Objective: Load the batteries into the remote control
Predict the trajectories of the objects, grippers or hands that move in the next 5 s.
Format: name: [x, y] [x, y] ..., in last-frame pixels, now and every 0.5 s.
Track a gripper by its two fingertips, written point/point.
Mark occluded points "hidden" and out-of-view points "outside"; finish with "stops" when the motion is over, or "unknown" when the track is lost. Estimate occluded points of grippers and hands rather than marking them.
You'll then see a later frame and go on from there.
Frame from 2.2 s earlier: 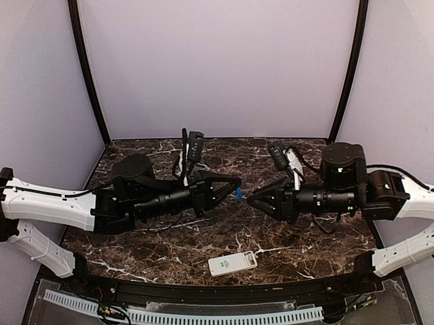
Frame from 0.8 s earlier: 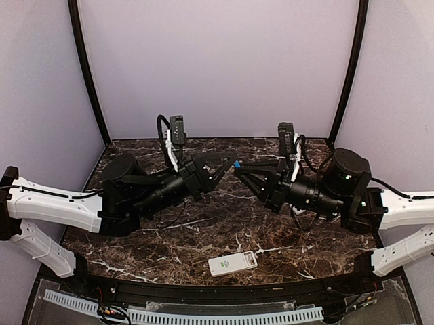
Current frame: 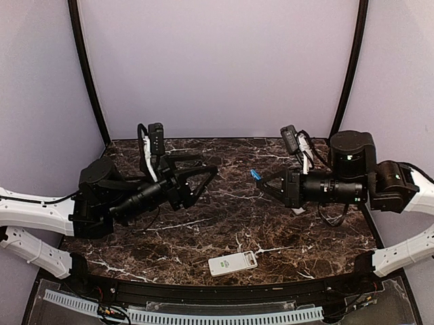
blue battery: [256, 175] [254, 217] [253, 245] [252, 251] [252, 253] [256, 253] [258, 255] [258, 256] hidden [260, 258] [261, 258]
white remote control: [233, 263] [233, 263] [233, 263] [234, 263] [237, 263] [239, 263] [240, 263] [241, 263] [243, 263] stops
robot's left gripper: [203, 157]/[216, 168] [206, 233]/[221, 260] [209, 252]/[219, 280] [217, 263]/[222, 278] [220, 263]/[228, 278] [223, 263]/[230, 278] [224, 263]/[231, 280] [226, 263]/[234, 281] stops
robot's right gripper: [258, 183]/[259, 182] [263, 246]/[264, 246] [254, 251]/[256, 250] [254, 255]/[256, 255] [253, 258]/[255, 258] [261, 258]/[262, 258] [259, 260]/[261, 260] [259, 261]/[260, 260] [257, 259]/[259, 258] [253, 257]/[258, 257] [255, 255]/[260, 254]

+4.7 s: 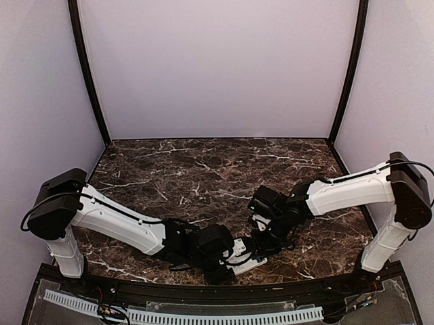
robot's right gripper: [253, 257]/[258, 257] [255, 256]/[260, 255] [259, 261]/[264, 260] [259, 259]/[266, 258] [263, 264]/[266, 264] [265, 266]/[266, 266] stops

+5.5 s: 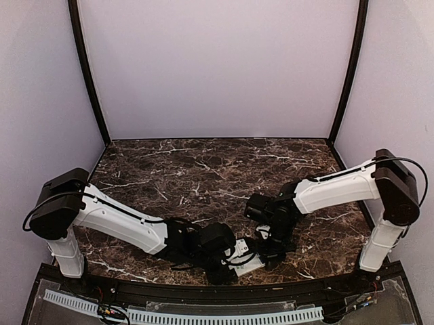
white battery cover: hidden hidden hidden hidden hidden hidden hidden [297, 209] [297, 209] [288, 211] [260, 227]
robot's left gripper: [229, 264]/[235, 279] [229, 263]/[235, 279] [229, 263]/[235, 279] [229, 263]/[235, 279] [229, 263]/[235, 279] [229, 263]/[235, 279] [227, 262]/[235, 281] [220, 258]/[229, 285] [214, 250]/[223, 278] [207, 241]/[218, 271] [199, 224]/[207, 257]
robot's right gripper: [267, 266]/[268, 266] [263, 247]/[263, 247] [262, 251]/[263, 251] [262, 257]/[262, 257] [263, 260]/[263, 260] [263, 261]/[263, 261] [271, 211]/[279, 210] [288, 204]/[297, 201] [291, 209]/[297, 207] [290, 209]/[290, 209] [251, 225]/[251, 225]

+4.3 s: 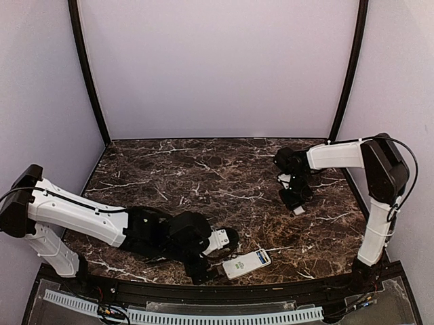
white battery cover: [298, 209] [277, 213] [237, 248] [221, 257] [219, 258] [218, 258] [217, 261] [224, 249] [223, 244] [221, 238] [219, 237]
robot's left gripper: [211, 246]/[222, 275] [203, 230]/[214, 262] [200, 224]/[200, 262] [215, 241]/[210, 268] [219, 246]/[215, 264] [220, 250]/[217, 261] [218, 256]/[217, 260] [218, 249]/[217, 253] [217, 239]/[217, 242] [216, 241]/[216, 244] [214, 243]/[214, 246]
robot's right gripper: [292, 208]/[292, 208] [276, 211]/[276, 211] [234, 250]/[234, 250] [222, 262]/[222, 262] [221, 264]/[221, 264] [220, 263]/[220, 263] [219, 264]/[219, 264] [225, 248]/[226, 234] [230, 232]/[229, 217] [223, 239]/[222, 231] [221, 240]/[219, 235]

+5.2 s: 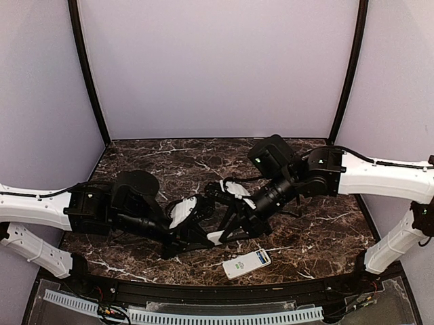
blue battery: [261, 257] [261, 257] [261, 257] [261, 257] [261, 257] [261, 257] [260, 256] [250, 249] [238, 243] [233, 240] [233, 240]
white remote control: [247, 263] [247, 263] [247, 263] [247, 263] [247, 263] [247, 263] [245, 262] [236, 254] [223, 247] [218, 244] [218, 244]
white battery cover: [218, 237] [218, 232] [218, 234] [233, 224] [266, 222] [275, 229] [275, 226] [274, 220] [263, 192] [256, 163] [254, 151]
robot's left gripper: [213, 241]/[213, 244] [213, 237]/[213, 240] [213, 237]/[213, 241] [200, 211]/[210, 245] [205, 232]/[216, 261] [230, 255]/[236, 283] [233, 257]/[238, 273] [216, 247]/[223, 261] [200, 225]/[211, 243] [222, 176]/[233, 194] [226, 150]/[230, 165]
robot's right gripper: [221, 241]/[219, 233] [220, 239]/[219, 233] [222, 241]/[221, 238] [232, 232]/[232, 231] [265, 225]/[266, 225] [273, 232]/[275, 232] [273, 229]/[275, 229] [272, 226]/[274, 226] [261, 203]/[263, 203] [249, 167]/[249, 166] [253, 161]/[252, 158]

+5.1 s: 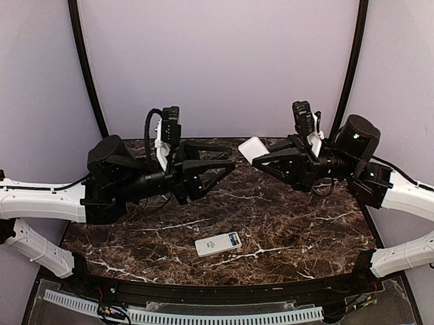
white battery cover: [254, 152] [254, 154] [253, 154] [253, 156] [250, 162] [243, 179] [243, 187] [244, 193] [244, 197] [243, 198] [241, 198]
robot's left gripper: [230, 149]/[233, 163] [245, 156]/[246, 161] [249, 160]/[249, 163] [249, 160]/[249, 160] [247, 164]/[247, 164] [238, 179]/[238, 180] [240, 189]/[240, 189] [241, 194]/[241, 194] [240, 198]/[240, 198] [240, 198]/[240, 198] [233, 198]/[237, 209]
robot's right gripper: [253, 162]/[252, 160] [252, 165]/[251, 163] [252, 166]/[251, 164] [252, 168]/[250, 165] [250, 175]/[246, 163] [247, 185]/[245, 174] [249, 192]/[248, 185] [250, 194]/[250, 192] [247, 198]/[246, 195] [246, 198]/[246, 197] [241, 202]/[241, 202]

